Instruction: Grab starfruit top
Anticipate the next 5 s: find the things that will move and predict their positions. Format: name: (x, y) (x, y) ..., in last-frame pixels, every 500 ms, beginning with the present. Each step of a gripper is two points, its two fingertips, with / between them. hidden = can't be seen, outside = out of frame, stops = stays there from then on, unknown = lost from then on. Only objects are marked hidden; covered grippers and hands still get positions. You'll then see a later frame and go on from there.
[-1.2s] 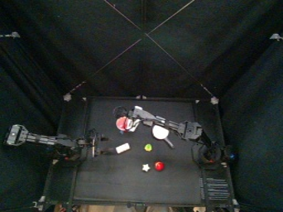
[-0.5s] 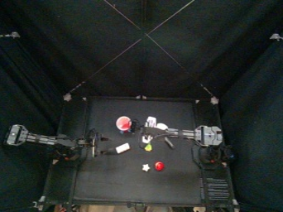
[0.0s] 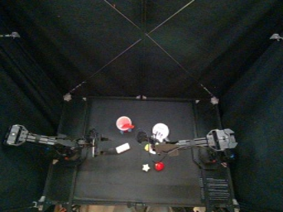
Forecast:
robot's right gripper: (152, 142)/(155, 134) (149, 148)/(154, 139) (152, 155)/(155, 146) (151, 153)/(152, 145) (148, 152)/(150, 144) (146, 152)/(148, 144) (145, 151)/(147, 143) (144, 151)/(147, 142) (145, 150)/(148, 141) (142, 150)/(145, 141) (142, 150)/(145, 141)

